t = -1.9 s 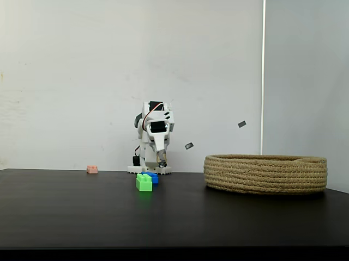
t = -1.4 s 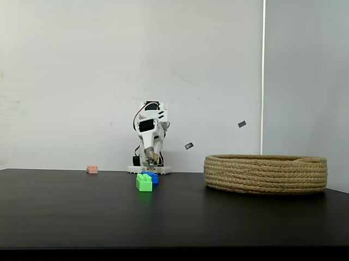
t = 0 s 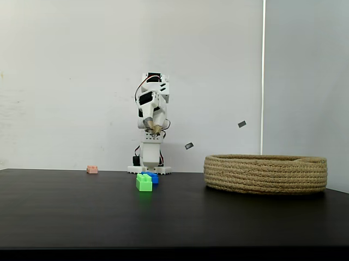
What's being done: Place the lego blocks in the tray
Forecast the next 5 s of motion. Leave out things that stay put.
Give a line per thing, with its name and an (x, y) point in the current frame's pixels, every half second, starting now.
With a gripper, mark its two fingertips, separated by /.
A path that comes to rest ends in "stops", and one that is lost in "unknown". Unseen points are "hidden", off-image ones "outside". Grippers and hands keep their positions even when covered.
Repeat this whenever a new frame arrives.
blue lego block: (149, 177) (149, 177) (149, 177) (149, 177) (149, 177) (149, 177) (149, 177) (149, 177) (151, 176) (158, 159) (194, 132)
gripper: (155, 137)/(151, 133) (143, 149)/(112, 137) (146, 158)/(113, 148) (156, 163)/(122, 153) (158, 178)/(125, 171) (158, 180)/(128, 172) (159, 179)/(131, 170) (159, 181)/(141, 174) (160, 178)/(153, 175) (167, 157)/(161, 153) (204, 119)/(200, 113)

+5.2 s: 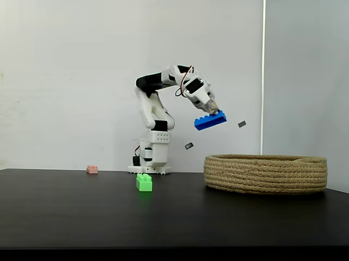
green lego block: (144, 182) (144, 182) (144, 182) (144, 182) (144, 182) (144, 182) (144, 182) (144, 182) (142, 182) (158, 156) (201, 128)
gripper: (221, 112)/(217, 107) (244, 114)/(239, 109) (248, 123)/(236, 115) (196, 148)/(173, 141) (153, 160)/(116, 153) (154, 172)/(114, 165) (159, 184)/(119, 178) (160, 193)/(120, 188) (154, 196)/(145, 194) (155, 169)/(147, 168) (215, 109)/(208, 106)

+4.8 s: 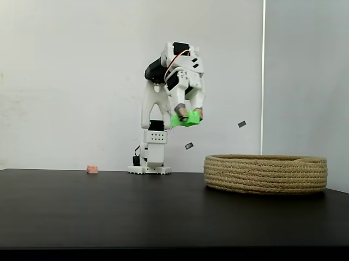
green lego block: (185, 119) (224, 142) (247, 156) hidden hidden hidden hidden hidden hidden hidden hidden
gripper: (196, 123)/(189, 121) (234, 104)/(227, 102) (236, 120)/(216, 109) (162, 136)/(137, 120) (105, 153)/(71, 143) (106, 166)/(78, 165) (91, 162)/(62, 156) (81, 167)/(52, 158) (86, 159)/(57, 151) (94, 168)/(66, 160) (91, 172)/(63, 165)

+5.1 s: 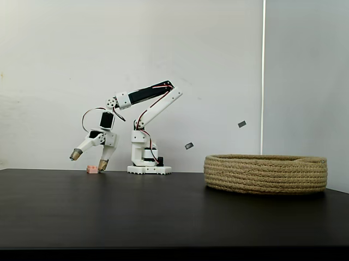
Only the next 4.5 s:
pink lego block: (92, 170) (94, 169) (74, 139) (148, 114) (207, 130) (252, 149) hidden hidden hidden hidden
gripper: (89, 173)/(63, 166) (88, 179)/(83, 178) (73, 137)/(69, 132) (149, 111)/(148, 103) (209, 125)/(209, 118) (244, 155)/(247, 143) (238, 156)/(245, 131) (182, 139)/(182, 138) (159, 155)/(159, 155) (158, 155)/(158, 155)

